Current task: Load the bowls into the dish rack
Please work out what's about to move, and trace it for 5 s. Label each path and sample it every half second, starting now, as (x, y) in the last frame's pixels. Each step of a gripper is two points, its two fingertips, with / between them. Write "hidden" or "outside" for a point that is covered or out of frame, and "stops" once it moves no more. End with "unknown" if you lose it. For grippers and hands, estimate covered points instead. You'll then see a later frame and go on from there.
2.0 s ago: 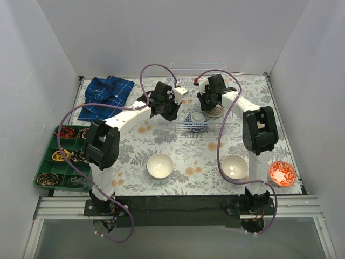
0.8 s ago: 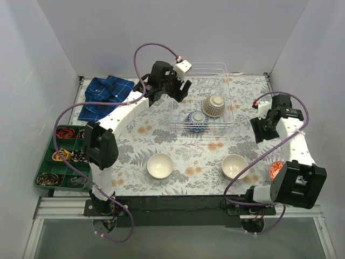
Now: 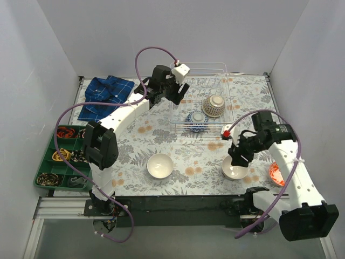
tan bowl with cream interior: (235, 167) (235, 167) (235, 167) (238, 164) (240, 142) (208, 107) (192, 104) (188, 107) (186, 109) stops
robot's left gripper: (173, 88)/(183, 97) (164, 89)/(176, 98) (154, 94)/(166, 104) (140, 94)/(154, 105) (146, 84)/(158, 97) (162, 81)/(174, 91) (169, 85)/(170, 85) (174, 94)/(175, 95) (175, 101)/(176, 102) (176, 108)/(176, 108) (176, 110)/(177, 111)
robot's right gripper: (231, 164)/(233, 155) (222, 174)/(224, 165) (223, 174)/(226, 168) (231, 177)/(232, 175) (235, 155)/(235, 155) (199, 115)/(199, 115) (193, 103)/(193, 103) (188, 106)/(188, 106) (186, 105)/(186, 105) (187, 109)/(187, 109) (185, 111)/(185, 111)

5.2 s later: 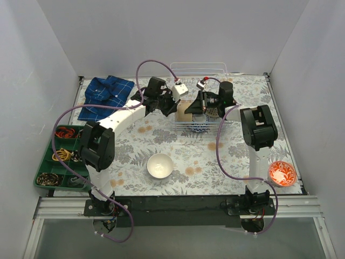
tan bowl with cream interior: (185, 111) (184, 113) (185, 112) (187, 112) (189, 113) (191, 114) (192, 116) (192, 117) (192, 117) (195, 116) (200, 117)
robot's left gripper: (177, 110)/(177, 111) (176, 114)/(177, 115) (177, 114)/(178, 115) (177, 113)/(178, 114) (178, 111)/(179, 111) (184, 106)/(184, 107) (197, 108)/(198, 109) (190, 103)/(191, 104) (185, 111)/(185, 112) (190, 111)/(191, 112) (203, 118)/(203, 119)
robot's right gripper: (184, 112)/(184, 112) (184, 113)/(184, 114) (184, 109)/(185, 109) (188, 118)/(191, 118) (198, 118)/(204, 117) (208, 119)/(215, 117) (215, 122)/(222, 120) (218, 122)/(225, 120) (219, 122)/(227, 120) (224, 121)/(231, 119) (227, 120)/(234, 119)

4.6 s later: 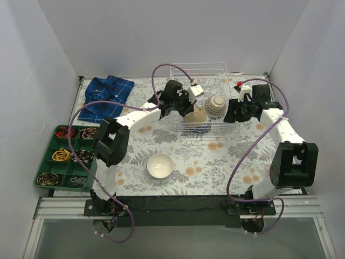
tan bowl with cream interior: (195, 116) (202, 117) stops
orange and white patterned bowl: hidden (282, 174) (282, 174) (282, 174) (282, 174) (282, 162) (264, 126) (222, 93) (190, 94) (183, 101) (182, 104)
robot's left gripper: (194, 110)/(194, 111) (204, 118)/(204, 119) (188, 93)/(196, 105) (158, 103)/(169, 113) (161, 98)/(172, 108) (161, 97)/(173, 107) (158, 96)/(171, 105) (158, 84)/(172, 90) (154, 93)/(155, 93) (159, 95)/(160, 95) (163, 97)/(164, 97)
robot's right gripper: (224, 120)/(232, 119) (227, 120)/(235, 119) (244, 132)/(253, 129) (255, 164)/(265, 159) (261, 175)/(271, 172) (269, 175)/(269, 175) (263, 115)/(263, 115) (218, 94)/(218, 94) (189, 94)/(189, 94) (187, 100)/(187, 100) (186, 102)/(186, 102)

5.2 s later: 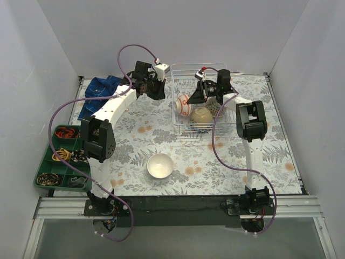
robot's left gripper: (165, 97)/(165, 98) (166, 99)/(167, 100) (164, 96)/(166, 96) (153, 90)/(158, 92) (149, 93)/(153, 95) (147, 97)/(151, 99) (146, 98)/(151, 100) (147, 98)/(152, 101) (155, 102)/(160, 105) (160, 99)/(165, 103) (162, 101)/(167, 104)
robot's right gripper: (186, 103)/(186, 103) (187, 102)/(186, 103) (189, 93)/(188, 93) (195, 85)/(204, 73) (193, 110)/(195, 102) (182, 118)/(182, 109) (181, 111)/(182, 108) (184, 110)/(184, 110) (188, 102)/(188, 102) (185, 106)/(185, 106) (187, 104)/(187, 104)

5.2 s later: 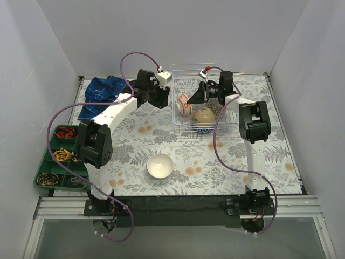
orange and white patterned bowl: (184, 104) (186, 101) (186, 101) (186, 103) (188, 103) (190, 103) (191, 104) stops
robot's left gripper: (163, 101)/(168, 105) (165, 102)/(170, 105) (168, 100)/(174, 104) (173, 101)/(178, 105) (180, 103)/(182, 104) (175, 105)/(177, 106) (166, 98)/(175, 103) (157, 98)/(167, 103) stops
robot's right gripper: (187, 102)/(187, 102) (188, 102)/(189, 102) (199, 102)/(203, 101) (201, 96)/(205, 94) (196, 100)/(196, 99) (202, 102)/(202, 102) (194, 102)/(199, 95) (183, 103)/(187, 95) (182, 104)/(186, 95) (183, 103)/(186, 96) (184, 101)/(187, 93)

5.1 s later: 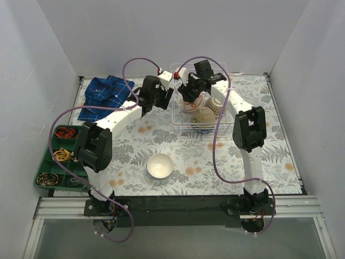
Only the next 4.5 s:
orange and white patterned bowl: (193, 102) (190, 104) (188, 106) stops
plain white bowl: (160, 166) (160, 166) (160, 166) (160, 166) (160, 166) (160, 165) (159, 165) (158, 163) (161, 143) (165, 99)
robot's left gripper: (157, 97)/(168, 102) (161, 98)/(171, 104) (160, 101)/(170, 106) (153, 97)/(164, 102) (135, 94)/(150, 100) (119, 110)/(135, 114) (115, 110)/(131, 113) (116, 111)/(132, 114) (118, 101)/(134, 104) (134, 84)/(146, 91)
robot's right gripper: (184, 100)/(188, 92) (181, 101)/(185, 94) (178, 103)/(181, 96) (183, 105)/(188, 98) (185, 116)/(187, 105) (176, 165)/(170, 155) (167, 175)/(162, 170) (168, 174)/(167, 173) (162, 154)/(162, 154) (171, 107)/(171, 107)

